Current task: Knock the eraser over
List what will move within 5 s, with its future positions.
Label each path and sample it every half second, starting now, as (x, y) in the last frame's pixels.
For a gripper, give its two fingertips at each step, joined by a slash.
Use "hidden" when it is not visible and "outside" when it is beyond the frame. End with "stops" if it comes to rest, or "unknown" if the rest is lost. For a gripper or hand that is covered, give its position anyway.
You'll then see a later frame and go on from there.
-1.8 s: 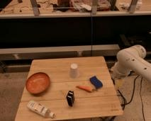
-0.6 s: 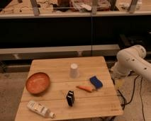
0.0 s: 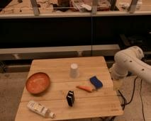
robot's right gripper: (115, 88)/(111, 71) (114, 89)/(110, 72) (113, 90)/(108, 73) (111, 92)/(106, 75) (109, 94)/(103, 77) (109, 95)/(102, 78) (109, 95)/(102, 78) (107, 97)/(100, 80) (104, 99)/(97, 82) (103, 100)/(96, 83) (101, 101)/(93, 84)

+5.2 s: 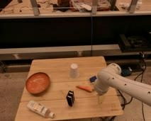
black and white striped eraser: (70, 98) (70, 98) (70, 98) (70, 98) (70, 98) (70, 98) (70, 98) (70, 98) (70, 98) (70, 98) (65, 98)
robot's right gripper: (99, 101)/(92, 85) (98, 102)/(90, 86) (94, 100)/(89, 90) (91, 98)/(88, 93) (89, 96)/(88, 95) (87, 97)/(87, 96) (85, 98)/(84, 97) (82, 98)/(82, 97) (79, 98)/(78, 97) (76, 97)/(76, 96) (72, 95)/(72, 94)

